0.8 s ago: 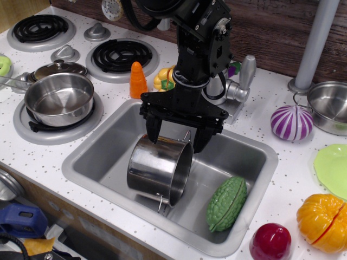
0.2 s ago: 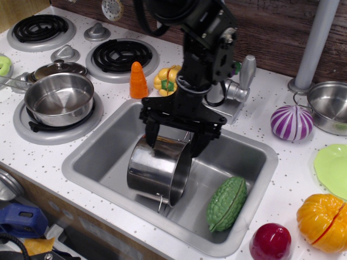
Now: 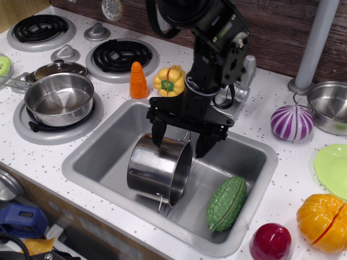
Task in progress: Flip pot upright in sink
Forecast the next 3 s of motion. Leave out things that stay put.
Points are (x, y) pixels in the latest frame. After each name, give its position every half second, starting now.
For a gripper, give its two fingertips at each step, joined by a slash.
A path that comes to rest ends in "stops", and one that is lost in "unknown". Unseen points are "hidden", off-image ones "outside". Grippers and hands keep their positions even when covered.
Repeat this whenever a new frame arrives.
tall steel pot: (160, 170) (158, 172) (156, 175) (151, 177) (146, 173) (148, 170) (150, 167)
black robot gripper: (158, 146)/(198, 157) (152, 142)/(189, 160) (146, 142)/(180, 163) (139, 147)/(167, 163) (132, 149)/(150, 157) (133, 154)/(151, 156) (134, 159)/(152, 154)

